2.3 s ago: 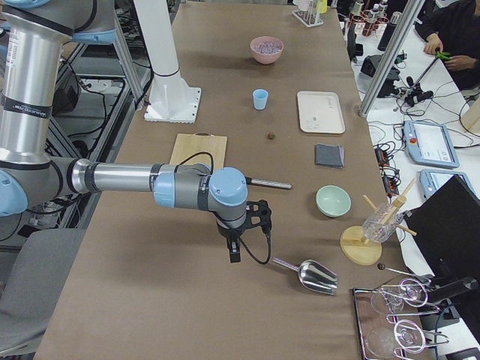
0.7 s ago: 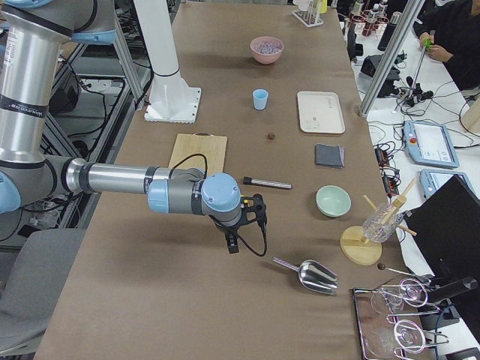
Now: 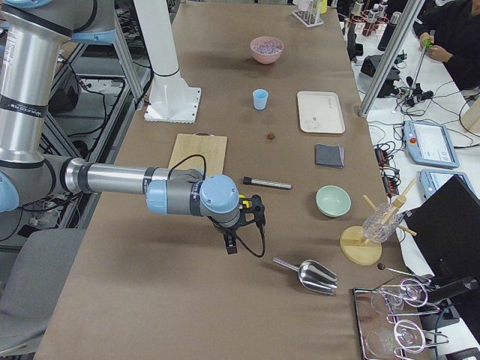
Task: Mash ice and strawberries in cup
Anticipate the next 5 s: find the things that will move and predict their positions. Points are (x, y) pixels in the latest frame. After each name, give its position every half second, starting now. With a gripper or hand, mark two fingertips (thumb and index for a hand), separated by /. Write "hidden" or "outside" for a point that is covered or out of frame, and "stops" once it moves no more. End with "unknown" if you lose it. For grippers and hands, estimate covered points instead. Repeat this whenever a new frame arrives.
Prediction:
robot's left gripper: outside/(255, 5) (261, 7)/(258, 14) (262, 12)/(259, 18) (263, 24)/(262, 31) (258, 35)/(258, 42) (255, 43)/(254, 49) (254, 46)/(253, 52) stops
robot's right gripper: (229, 219)/(233, 246) (225, 221)/(229, 248) (224, 223)/(227, 250) (222, 224)/(226, 251) stops

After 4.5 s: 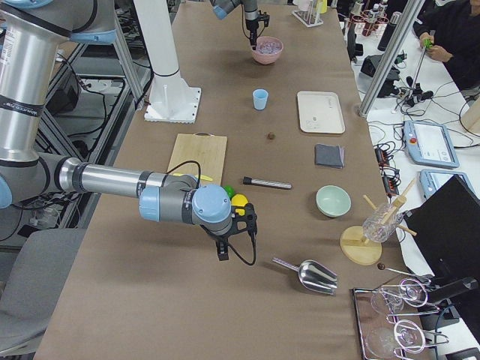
clear ice cube: (257, 49) (257, 46) (257, 45) (258, 58) (259, 71) (257, 82) hidden hidden hidden hidden hidden
robot's left gripper: (254, 48)/(253, 52) (254, 48)/(254, 50) (257, 45)/(256, 47) (265, 51)/(265, 53) (261, 71)/(261, 73) (255, 85)/(255, 87) (256, 89)/(256, 91) (259, 91)/(259, 93) (261, 86)/(261, 92) (270, 62)/(269, 69) (269, 43)/(269, 52)

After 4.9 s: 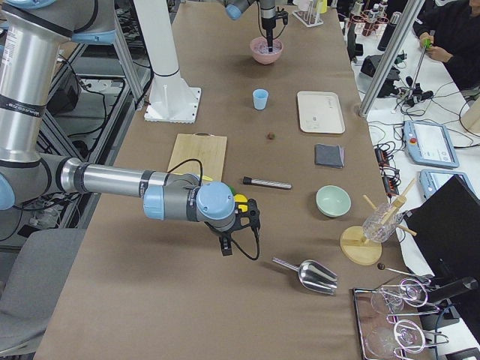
clear ice cube: (260, 52) (260, 52) (260, 52) (260, 52) (259, 52) (258, 52) (257, 51) (256, 49) (257, 54) (260, 62) (263, 70)
robot's left gripper: (269, 45)/(269, 54) (268, 41)/(269, 50) (264, 43)/(266, 52) (257, 46)/(259, 55) (255, 47)/(257, 56) (254, 51)/(256, 59) (253, 55)/(254, 58) (252, 52)/(253, 56) (258, 45)/(259, 48) (267, 49)/(268, 52) (263, 72)/(264, 75)

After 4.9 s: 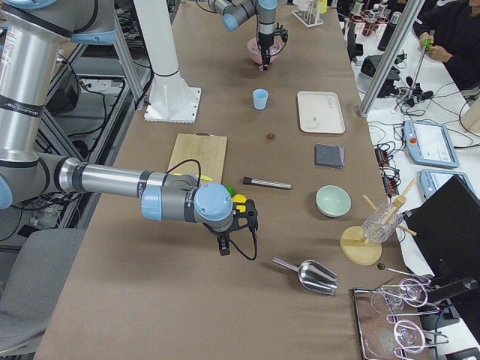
clear ice cube: (263, 68) (263, 81) (263, 92) hidden hidden hidden hidden hidden hidden hidden hidden
hand on the right: (430, 47)/(426, 50) (430, 47)/(426, 50) (430, 47)/(426, 50) (430, 47)/(426, 50) (430, 47)/(426, 50) (430, 47)/(426, 50) (430, 47)/(426, 50) (430, 47)/(426, 50) (433, 39)/(431, 38) (433, 37)/(432, 34) (432, 41)/(429, 41)
robot's left gripper: (264, 69)/(265, 72) (264, 87)/(265, 90) (263, 92)/(264, 95) (265, 86)/(267, 92) (269, 65)/(269, 71) (275, 50)/(271, 56) (278, 44)/(272, 50) (278, 45)/(272, 51) (277, 46)/(272, 52) (276, 48)/(270, 54) (274, 50)/(270, 55)
robot's right gripper: (223, 220)/(226, 246) (222, 220)/(225, 247) (222, 220)/(225, 247) (230, 215)/(233, 242) (243, 199)/(246, 224) (247, 185)/(250, 210) (246, 183)/(249, 208) (244, 184)/(247, 208) stops

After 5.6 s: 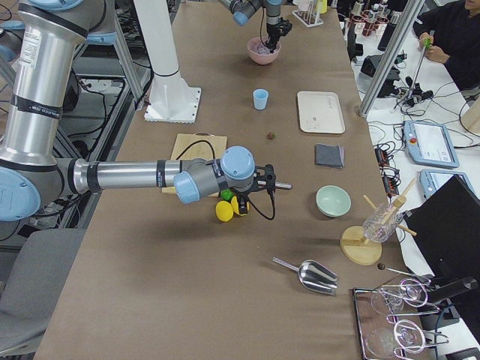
red strawberry: (271, 136) (271, 136) (271, 136) hidden hidden hidden (271, 136) hidden hidden hidden (272, 123)
clear ice cube: (271, 51) (270, 53) (269, 54) (262, 67) (257, 83) (258, 88) hidden hidden hidden hidden hidden
robot's left gripper: (273, 52)/(271, 55) (275, 45)/(273, 48) (274, 45)/(272, 47) (259, 68)/(258, 70) (254, 86)/(254, 89) (256, 91)/(256, 93) (262, 82)/(261, 90) (263, 66)/(260, 74) (261, 61)/(258, 69) stops
robot's right gripper: (242, 183)/(243, 207) (241, 181)/(243, 205) (244, 178)/(246, 203) (256, 166)/(258, 190) (265, 146)/(266, 168) (268, 128)/(269, 148) (264, 116)/(265, 133) (267, 119)/(268, 134) (270, 128)/(272, 141) (269, 134)/(270, 142) (271, 126)/(272, 130)

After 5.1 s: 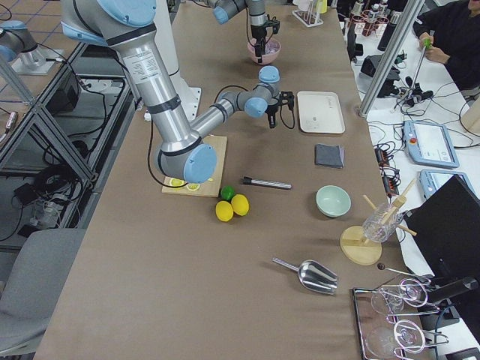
robot's left gripper: (263, 57)/(259, 65) (264, 49)/(260, 58) (266, 46)/(261, 54) (266, 46)/(262, 54) (266, 47)/(262, 55) (267, 44)/(264, 53) (269, 37)/(267, 45) (268, 32)/(266, 41) (268, 30)/(267, 39) stops
robot's right gripper: (272, 123)/(272, 128) (268, 98)/(268, 103) (260, 91)/(260, 96) (259, 89)/(259, 94) (262, 85)/(261, 95) (268, 83)/(267, 98) (278, 111)/(278, 127) (290, 149)/(290, 165) (291, 170)/(291, 187) (288, 180)/(288, 194) (284, 178)/(284, 190)

